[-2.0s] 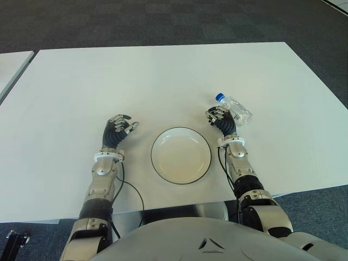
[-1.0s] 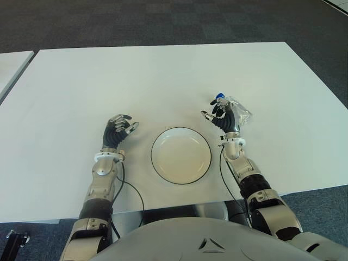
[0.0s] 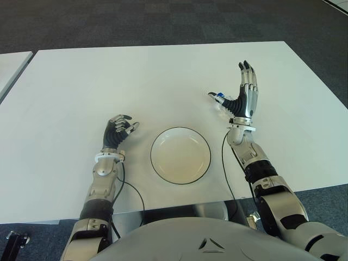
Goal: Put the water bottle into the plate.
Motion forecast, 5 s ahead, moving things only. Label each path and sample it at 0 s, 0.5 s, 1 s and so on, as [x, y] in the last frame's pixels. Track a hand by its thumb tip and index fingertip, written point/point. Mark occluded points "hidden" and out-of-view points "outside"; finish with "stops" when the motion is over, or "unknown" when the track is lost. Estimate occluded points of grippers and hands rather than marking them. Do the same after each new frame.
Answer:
left robot hand: [138, 123]/[132, 119] [139, 124]/[132, 119] [138, 124]/[132, 119] [138, 123]/[131, 119] [137, 122]/[131, 119] [136, 121]/[130, 118] [136, 121]/[129, 117] [135, 120]/[129, 117] [133, 119]/[127, 117] stops
right robot hand: [209, 94]/[240, 63] [214, 90]/[241, 71] [213, 95]/[236, 83] [215, 100]/[235, 89] [214, 103]/[234, 92] [216, 108]/[234, 94] [217, 111]/[235, 96] [219, 114]/[236, 96] [218, 114]/[236, 97] [218, 112]/[235, 97] [215, 107]/[235, 93]

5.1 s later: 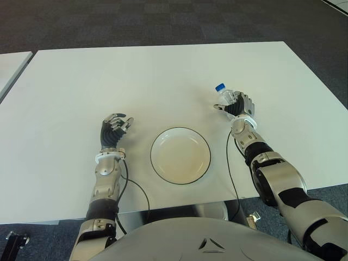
clear water bottle with blue cap: [231, 103] [226, 101] [216, 96] [198, 114] [186, 134] [183, 142] [183, 147] [183, 151] stops
right robot hand: [214, 106]/[234, 92] [208, 103]/[230, 89] [197, 107]/[219, 81] [186, 130]/[196, 99] [183, 153]/[181, 119] [184, 162]/[177, 128] [185, 167]/[176, 134] [186, 170]/[173, 137] [187, 173]/[167, 137] [185, 173]/[165, 137] [184, 173]/[164, 137]

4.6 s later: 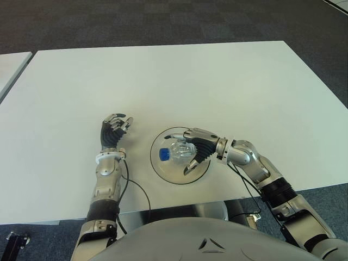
clear water bottle with blue cap: [182, 152] [181, 152] [181, 153] [180, 155] [179, 156] [178, 153] [178, 148] [180, 146] stops
right robot hand: [184, 173]/[165, 138] [184, 173]/[164, 137] [183, 173]/[164, 137] [182, 173]/[163, 136] [179, 169]/[162, 132] [174, 166]/[159, 129] [171, 163]/[158, 125] [170, 163]/[157, 126] [173, 157]/[166, 117] [176, 148]/[177, 105] [189, 133]/[201, 80]

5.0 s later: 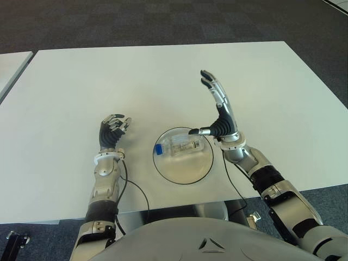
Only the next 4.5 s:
right robot hand: [189, 133]/[201, 80] [201, 119]/[217, 79] [213, 106]/[232, 78] [213, 104]/[231, 84] [210, 105]/[227, 92] [209, 108]/[222, 99] [212, 108]/[221, 101] [211, 107]/[220, 101] [212, 108]/[220, 103] [212, 110]/[220, 106]

